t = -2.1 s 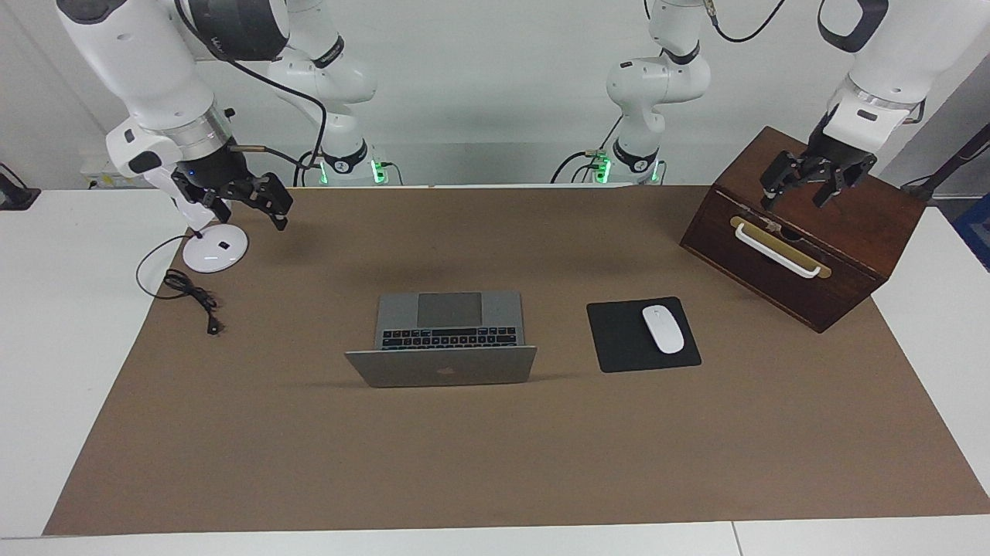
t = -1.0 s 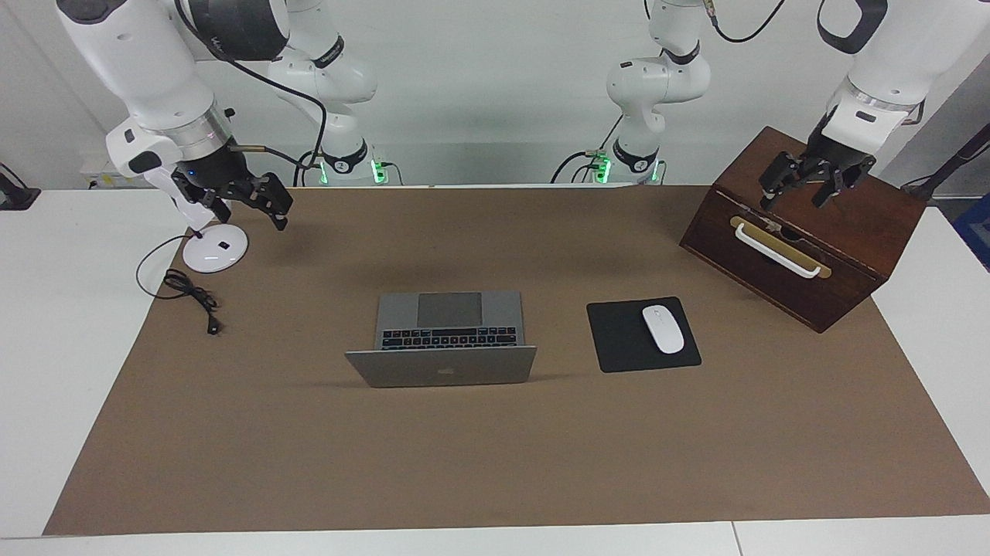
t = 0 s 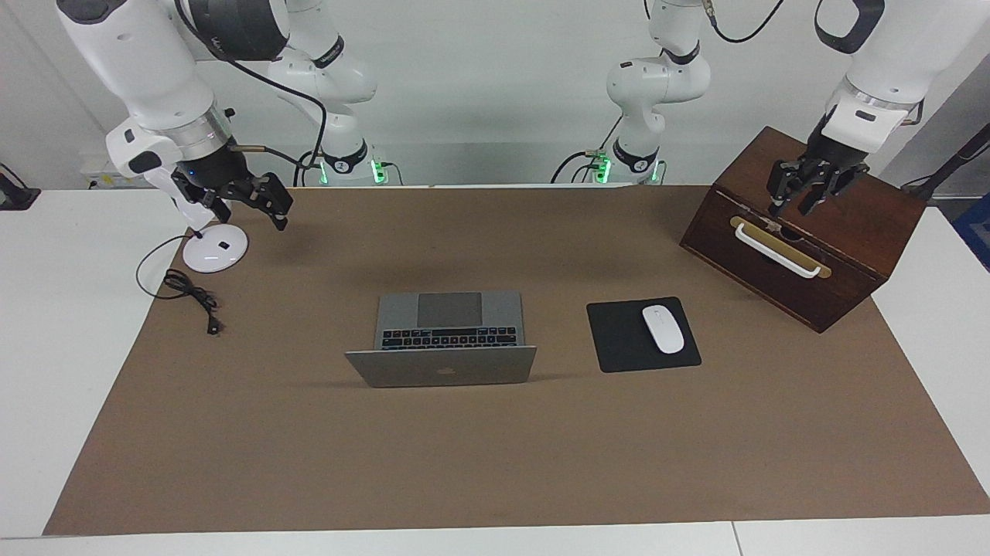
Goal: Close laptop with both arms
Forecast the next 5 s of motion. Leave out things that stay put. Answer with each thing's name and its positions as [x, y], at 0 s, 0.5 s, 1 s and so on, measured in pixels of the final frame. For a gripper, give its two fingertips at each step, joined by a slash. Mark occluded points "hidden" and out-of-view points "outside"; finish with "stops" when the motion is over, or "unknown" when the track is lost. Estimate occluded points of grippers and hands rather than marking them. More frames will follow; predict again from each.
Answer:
robot's left gripper: [776, 211]/[805, 209] [793, 215]/[793, 215] [797, 231]/[797, 231] [735, 254]/[736, 254] [648, 256]/[649, 256] [588, 256]/[589, 256] [543, 277]/[543, 278] [534, 292]/[534, 292] [520, 306]/[520, 306] [511, 305]/[511, 305] [510, 304]/[510, 304]
robot's right gripper: [228, 219]/[280, 226] [228, 219]/[280, 226] [228, 219]/[280, 226] [231, 220]/[284, 226] [235, 231]/[292, 229] [250, 256]/[306, 252] [272, 292]/[328, 285] [307, 341]/[360, 329] [356, 368]/[363, 366] [378, 405]/[378, 404] [408, 414]/[409, 414]

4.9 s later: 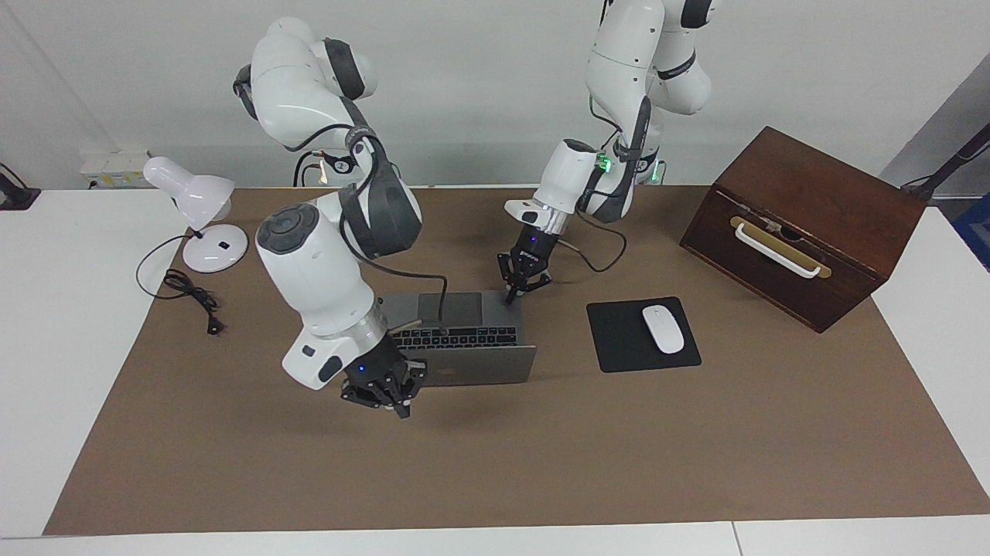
robot's right gripper: [403, 413]/[403, 413] [418, 412]/[418, 412] [421, 390]/[422, 390] [425, 369]/[425, 369] [425, 354]/[425, 354] [424, 345]/[424, 345] stops

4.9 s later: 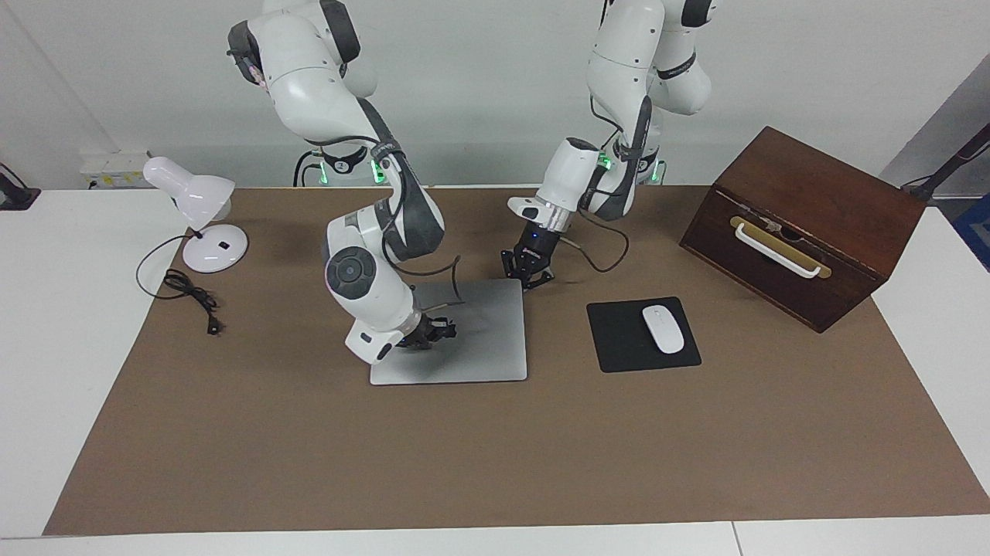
robot's left gripper: [512, 301]/[513, 301] [512, 301]/[513, 301] [512, 301]/[513, 301] [520, 298]/[521, 298] [538, 280]/[538, 280] [572, 241]/[572, 241] [623, 211]/[627, 212] [664, 204]/[707, 212] [725, 199]/[772, 201] [758, 188]/[808, 188] [765, 202]/[813, 200]
robot's right gripper: [426, 346]/[427, 346] [423, 333]/[423, 333] [393, 299]/[393, 299] [342, 261]/[364, 258] [295, 225]/[349, 222] [278, 222]/[330, 221] [264, 220]/[316, 221] [268, 209]/[321, 209] [262, 220]/[315, 219] [257, 223]/[311, 219] [234, 234]/[288, 230]

